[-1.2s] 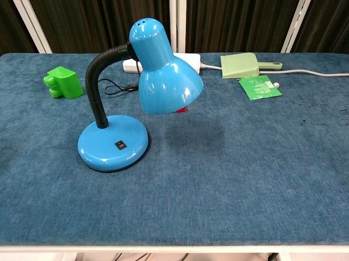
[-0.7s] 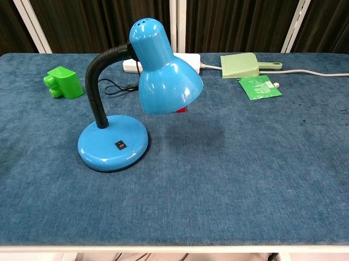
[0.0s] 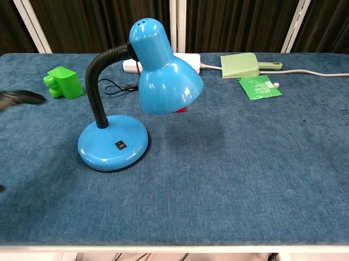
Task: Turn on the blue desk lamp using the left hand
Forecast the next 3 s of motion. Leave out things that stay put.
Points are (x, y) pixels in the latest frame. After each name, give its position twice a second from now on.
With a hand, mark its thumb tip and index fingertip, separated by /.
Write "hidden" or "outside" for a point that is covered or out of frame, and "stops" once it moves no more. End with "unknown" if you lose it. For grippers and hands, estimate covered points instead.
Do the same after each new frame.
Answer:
left robot hand: (4, 189)/(45, 101) (71, 203)/(113, 123) (99, 187)/(128, 135) (100, 189)/(127, 144) (91, 187)/(119, 139) (72, 177)/(105, 122) outside

